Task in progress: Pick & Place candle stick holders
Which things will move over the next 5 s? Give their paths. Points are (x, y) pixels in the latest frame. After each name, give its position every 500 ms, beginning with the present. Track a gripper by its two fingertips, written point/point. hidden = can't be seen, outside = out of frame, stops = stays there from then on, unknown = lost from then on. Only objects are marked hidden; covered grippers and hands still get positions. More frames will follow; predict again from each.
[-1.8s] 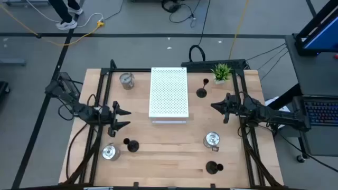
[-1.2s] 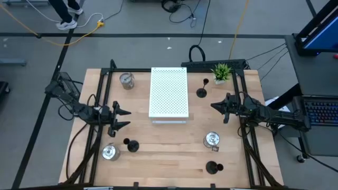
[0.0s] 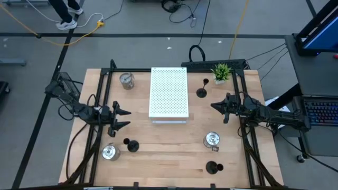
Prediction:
robot's left gripper: (131, 114)/(130, 122) (131, 114)/(130, 122) (129, 109)/(129, 117) (124, 98)/(125, 107) (124, 88)/(128, 96) (121, 76)/(128, 81) (128, 67)/(133, 71) (126, 61)/(133, 64) (119, 66)/(130, 71) (121, 71)/(132, 75) (121, 76)/(132, 80)
robot's right gripper: (211, 105)/(211, 105) (211, 104)/(211, 104) (211, 103)/(211, 103) (213, 99)/(213, 99) stops

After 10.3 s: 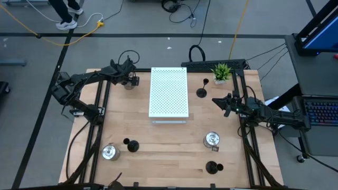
gray glass candle jar: (128, 81) (128, 81) (128, 81) (129, 80) (133, 75) (137, 71) (146, 70) (155, 69) (156, 71) (157, 72) (159, 73)
robot's left gripper: (121, 80)/(132, 82) (122, 80)/(132, 82) (122, 80)/(132, 81) (121, 80)/(131, 81) (123, 76)/(133, 77) (129, 67)/(140, 68) (140, 68)/(151, 72) (149, 66)/(160, 71) (150, 67)/(160, 72) (151, 67)/(161, 72) (153, 69)/(163, 74)

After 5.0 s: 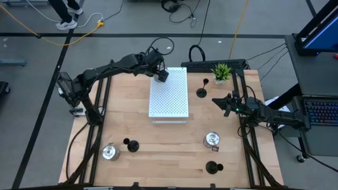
robot's left gripper: (153, 69)/(163, 74) (153, 69)/(163, 75) (153, 69)/(163, 75) (153, 68)/(163, 75) (151, 63)/(162, 70) (149, 65)/(158, 72) (148, 75)/(155, 82) (125, 99)/(132, 104) (119, 116)/(127, 120) (107, 134)/(116, 138) (95, 143)/(105, 146)

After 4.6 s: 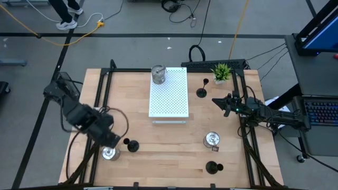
robot's left gripper: (101, 139)/(110, 143) (95, 143)/(105, 147) (97, 147)/(111, 151) (97, 147)/(111, 150) (99, 150)/(113, 154) (101, 148)/(114, 152) (103, 148)/(116, 152) (102, 149)/(115, 153) stops

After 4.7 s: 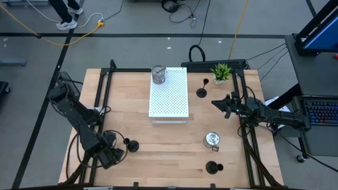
candle jar with silver lid: (111, 153) (111, 153) (111, 153) (111, 153) (108, 146) (106, 128) (117, 113) (129, 98) (144, 89) (155, 88) (157, 89)
robot's left gripper: (102, 149)/(115, 154) (102, 149)/(114, 154) (102, 149)/(114, 154) (100, 149)/(113, 153) (98, 142)/(111, 144) (101, 127)/(113, 128) (109, 112)/(121, 114) (121, 94)/(133, 98) (141, 82)/(151, 88) (151, 85)/(161, 92) (151, 85)/(161, 91)

